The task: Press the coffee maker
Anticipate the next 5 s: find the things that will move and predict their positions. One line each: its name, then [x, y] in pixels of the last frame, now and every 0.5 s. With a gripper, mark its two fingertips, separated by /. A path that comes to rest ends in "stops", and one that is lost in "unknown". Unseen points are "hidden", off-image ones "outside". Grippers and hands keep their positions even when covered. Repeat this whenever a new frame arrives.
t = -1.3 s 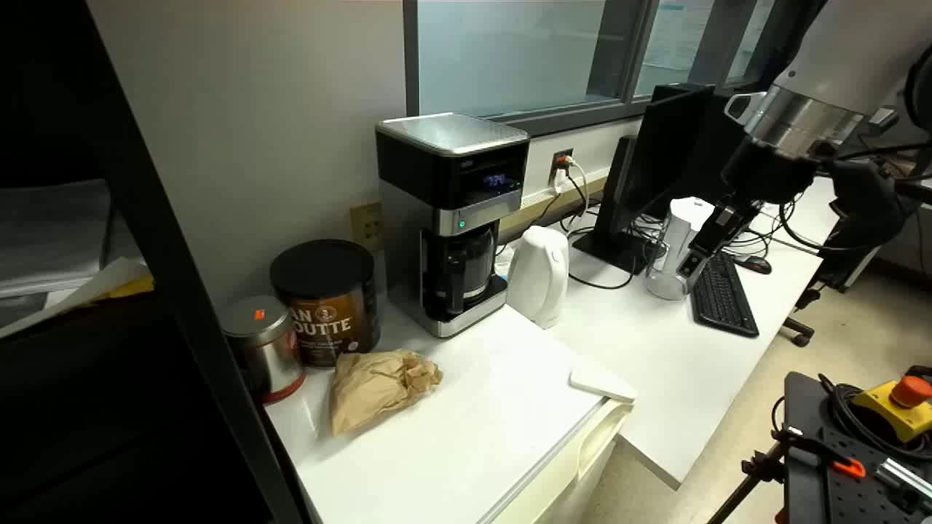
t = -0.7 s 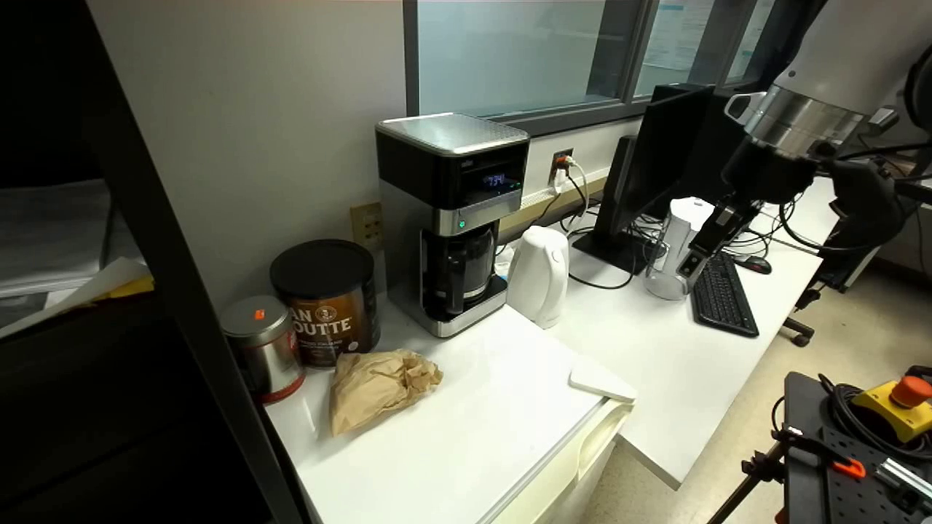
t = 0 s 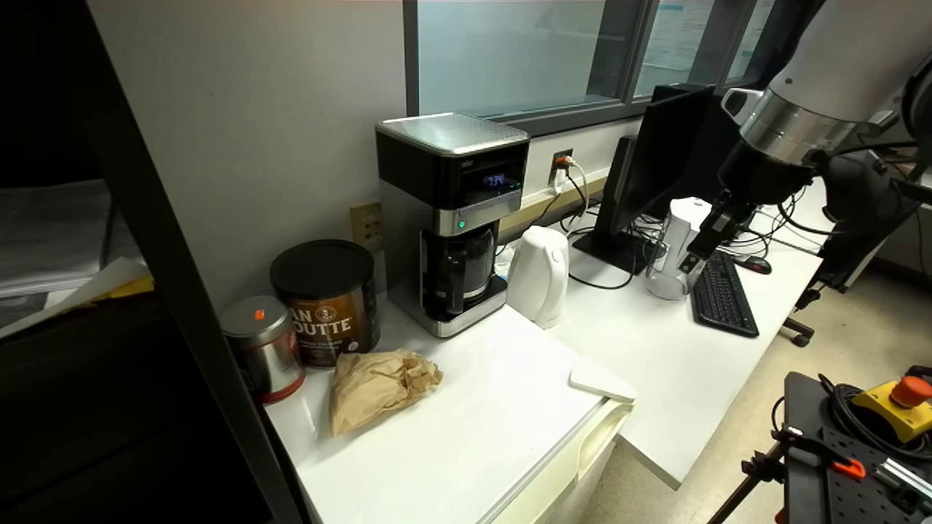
gripper: [705, 243]/[682, 271] [681, 209]/[659, 246] [633, 173]/[623, 189] [592, 167]/[592, 168] [563, 174]/[562, 175] [541, 179]/[540, 180] [527, 186]/[527, 187] [517, 193]/[517, 193] [513, 199]/[512, 200] stops

